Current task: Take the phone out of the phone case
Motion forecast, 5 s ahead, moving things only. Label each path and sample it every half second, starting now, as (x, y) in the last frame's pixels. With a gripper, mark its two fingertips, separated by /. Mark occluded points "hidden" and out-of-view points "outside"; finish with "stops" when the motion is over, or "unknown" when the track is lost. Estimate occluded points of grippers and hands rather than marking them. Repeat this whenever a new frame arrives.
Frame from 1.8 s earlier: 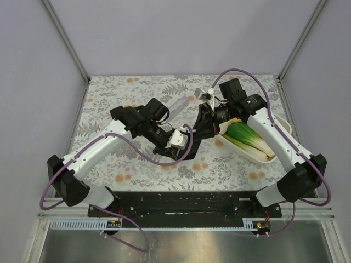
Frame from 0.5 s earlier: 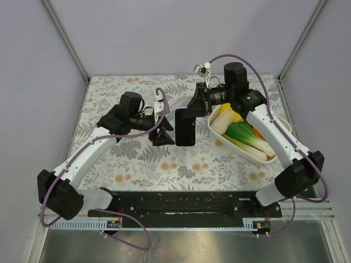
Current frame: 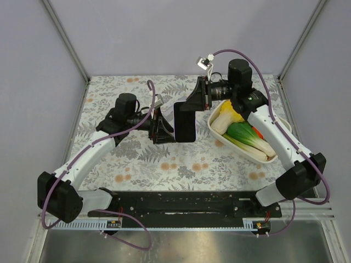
left gripper: (175, 141)/(174, 130) (176, 143)/(174, 132) (177, 144)/(174, 132) (177, 145)/(174, 132) (177, 144)/(174, 131) (177, 143)/(174, 131) (176, 142)/(173, 130) (177, 141)/(174, 130) (178, 138)/(175, 129) (178, 133)/(176, 128) (181, 132)/(180, 129)

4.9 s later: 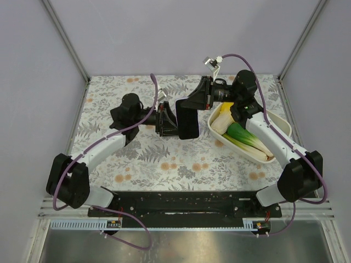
black smartphone: (188, 119) (189, 118) (188, 120) (188, 119) (188, 116) (187, 115) (185, 113) (182, 111) (182, 109) (180, 104) (178, 99)
lavender phone case: (188, 119) (189, 118) (188, 120) (188, 119) (188, 116) (187, 115) (185, 113) (182, 111) (182, 109) (180, 104) (178, 99)
left gripper: (180, 133)/(179, 129) (183, 132)/(182, 128) (182, 133)/(180, 129) (181, 132)/(180, 129) (181, 131)/(180, 127) (180, 130)/(179, 126) (178, 128)/(177, 125) (177, 126)/(176, 123) (176, 125)/(175, 122) (174, 121)/(173, 117) (173, 116)/(172, 113)
right gripper: (180, 105)/(182, 107) (180, 104)/(182, 105) (180, 106)/(182, 107) (182, 107)/(184, 107) (180, 112)/(185, 107) (181, 113)/(185, 109) (185, 114)/(190, 110) (188, 126)/(196, 112) (189, 132)/(196, 115) (186, 132)/(191, 122) (185, 128)/(188, 123)

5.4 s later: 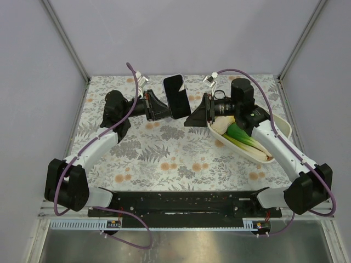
black smartphone: (177, 97) (178, 98) (176, 92) (174, 89) stops
lavender phone case: (177, 97) (178, 98) (176, 92) (174, 89) stops
left gripper: (173, 115)/(172, 111) (173, 115)/(172, 112) (173, 110)/(172, 107) (173, 108)/(172, 105) (173, 108)/(172, 104) (173, 107)/(172, 104) (174, 106)/(173, 103) (175, 106)/(173, 102) stops
right gripper: (184, 124)/(187, 121) (185, 122)/(188, 119) (185, 120)/(187, 118) (184, 111)/(185, 109) (183, 111)/(185, 108) (182, 110)/(184, 107) (182, 109)/(184, 106) (182, 108)/(183, 105) stops

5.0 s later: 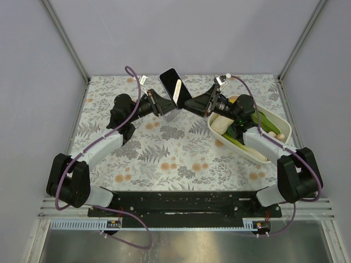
left gripper: (177, 107)/(176, 104) (178, 108)/(177, 105) (179, 108)/(178, 105) (181, 109)/(180, 106) (183, 110)/(181, 107) (185, 110)/(183, 108) (186, 110)/(184, 107) (187, 109)/(185, 106) (187, 108)/(185, 105) (187, 108)/(185, 105) (182, 110)/(181, 108)
right gripper: (184, 107)/(185, 102) (185, 107)/(186, 102) (186, 106)/(188, 101) (188, 105)/(189, 101) (190, 105)/(190, 101) (191, 104)/(191, 101) (192, 104)/(191, 101) (192, 102)/(190, 100) stops

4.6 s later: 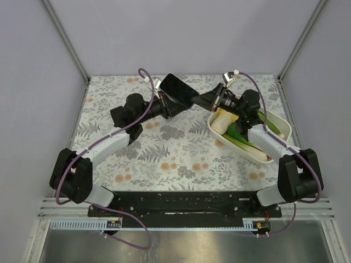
black smartphone: (179, 91) (181, 92) (185, 104) (185, 131) (180, 142) (172, 137) (168, 136) stops
lavender phone case: (178, 93) (172, 95) (160, 94) (150, 90) (151, 91) (151, 92) (152, 94) (152, 95) (153, 105) (154, 123) (153, 138)
left gripper: (187, 108)/(185, 105) (181, 110)/(179, 108) (167, 109)/(166, 109) (157, 106)/(156, 107) (157, 107)/(156, 108) (157, 108)/(156, 109) (158, 110)/(157, 111) (158, 112)/(157, 113) (157, 121)/(156, 122) (152, 137)/(152, 136) (144, 150)/(145, 147)
right gripper: (193, 101)/(191, 99) (195, 102)/(193, 100) (198, 113)/(197, 111) (197, 135)/(195, 134) (192, 144)/(191, 143) (185, 139)/(183, 137) (179, 139)/(179, 137) (176, 142)/(177, 139) (175, 142)/(177, 138) (177, 142)/(179, 138) (180, 139)/(183, 136)

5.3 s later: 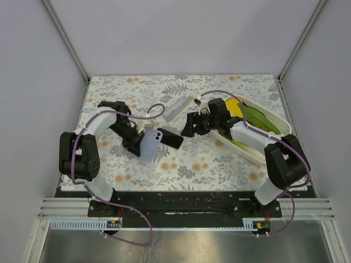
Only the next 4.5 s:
lavender phone case: (150, 145) (134, 143) (134, 146) stops
left gripper: (139, 155)/(141, 152) (128, 155)/(130, 152) (129, 157)/(131, 154) (124, 159)/(131, 157) (122, 147)/(131, 144) (121, 130)/(129, 127) (108, 117)/(132, 116) (110, 121)/(131, 117) (111, 125)/(131, 119) (111, 125)/(130, 118)
right gripper: (182, 135)/(185, 133) (182, 136)/(185, 134) (182, 136)/(185, 134) (180, 136)/(187, 135) (183, 134)/(184, 132) (187, 133)/(181, 128) (189, 132)/(183, 126) (186, 133)/(179, 129) (185, 134)/(177, 130) (184, 135)/(177, 131)

